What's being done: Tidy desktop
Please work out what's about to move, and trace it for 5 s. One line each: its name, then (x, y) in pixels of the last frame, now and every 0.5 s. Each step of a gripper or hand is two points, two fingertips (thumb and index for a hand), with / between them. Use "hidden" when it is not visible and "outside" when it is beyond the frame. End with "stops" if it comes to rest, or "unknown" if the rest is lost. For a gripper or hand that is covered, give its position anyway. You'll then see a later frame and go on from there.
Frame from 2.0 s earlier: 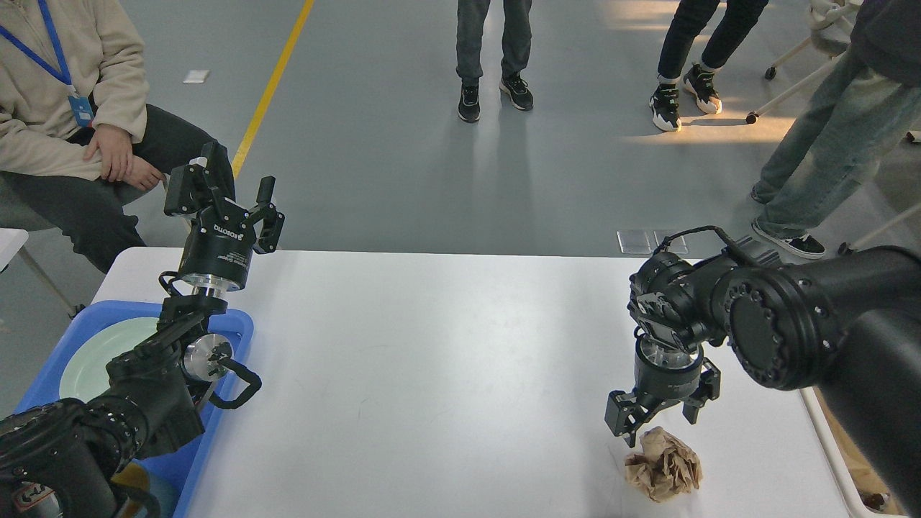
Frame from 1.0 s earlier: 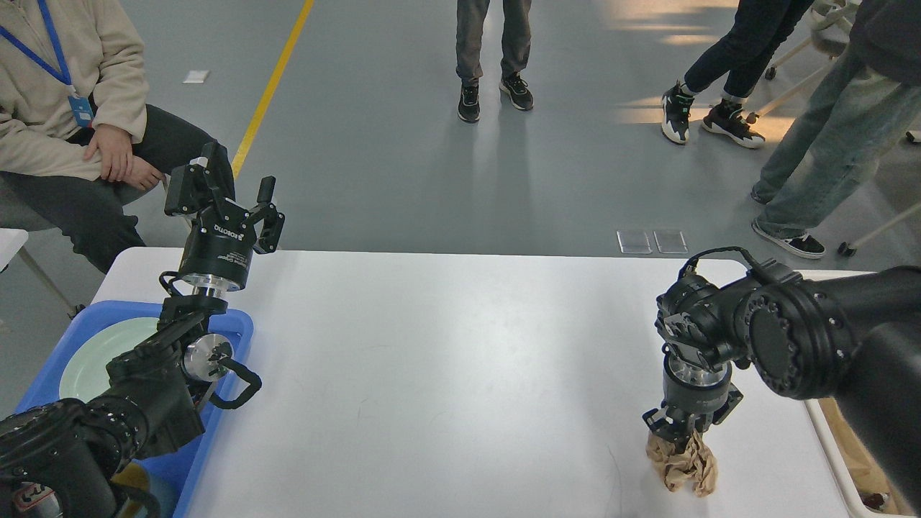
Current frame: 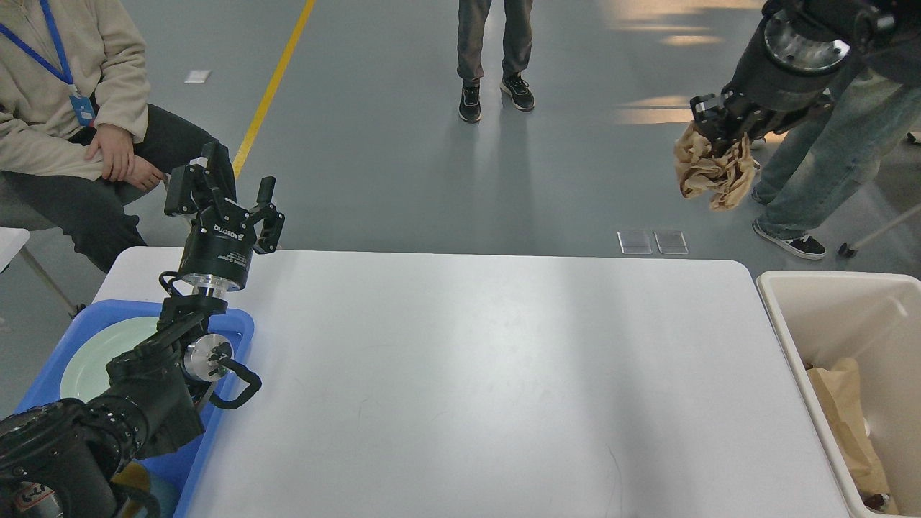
crumpled brown paper ball: (715, 165) (877, 203) (903, 262) (883, 308) hidden hidden hidden hidden hidden hidden hidden
robot's right gripper: (748, 146)/(748, 146) outside outside (886, 303)/(915, 311) (884, 291)/outside (851, 211)/(918, 231) (782, 70)/(840, 95) (712, 157)/(770, 185) (772, 258)/(826, 300) (817, 348)/(858, 409) (760, 397)/(795, 461)

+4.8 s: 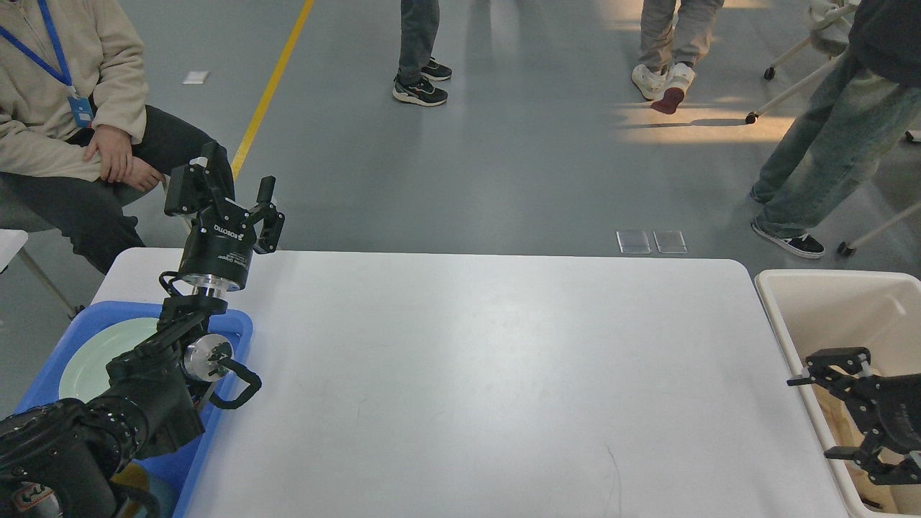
white paper cup: hidden hidden hidden hidden hidden hidden hidden hidden hidden (656, 494) (741, 327)
robot's right gripper: (794, 380)/(830, 444) (708, 459)/outside (662, 478)/outside (658, 494)/outside (652, 507)/outside (636, 511)/outside outside (608, 516)/outside outside (658, 479)/(658, 479) (757, 296)/(757, 296)

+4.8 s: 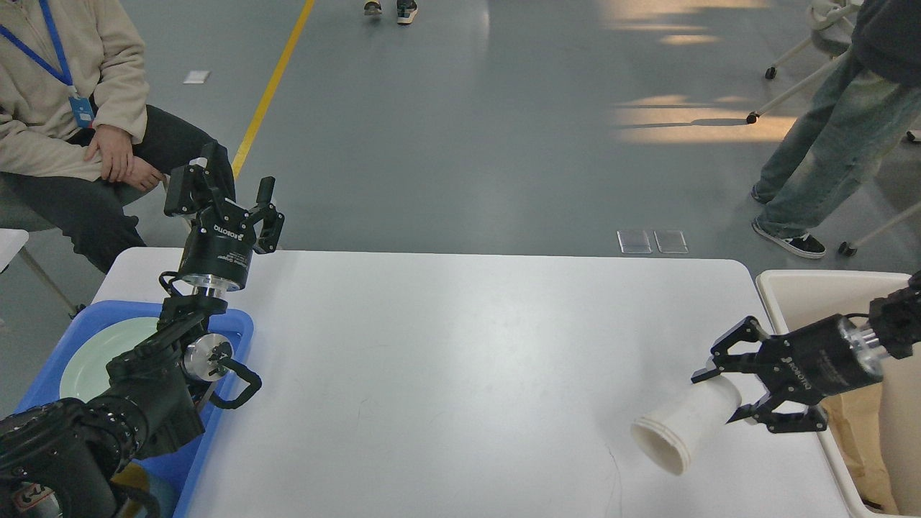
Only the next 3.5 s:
white paper cup: (686, 424) (818, 189) (894, 145) hidden hidden (838, 411) (835, 418) (837, 420)
hand on the left: (129, 155)/(124, 178) (129, 155)/(124, 178) (145, 163)/(162, 176) (147, 161)/(163, 175) (147, 161)/(161, 174) (152, 165)/(164, 177) (153, 138)/(166, 154) (155, 90)/(168, 110)
hand on the right: (85, 158)/(104, 178) (85, 158)/(104, 178) (86, 158)/(106, 178) (119, 119)/(138, 129) (128, 101)/(145, 107) (134, 91)/(145, 98) (188, 64)/(199, 73) (265, 26)/(275, 36)
robot's right gripper: (716, 374)/(716, 374) (832, 154)/(832, 154) outside outside outside (900, 277)/outside (795, 161)/(851, 186) (627, 45)/(617, 105)

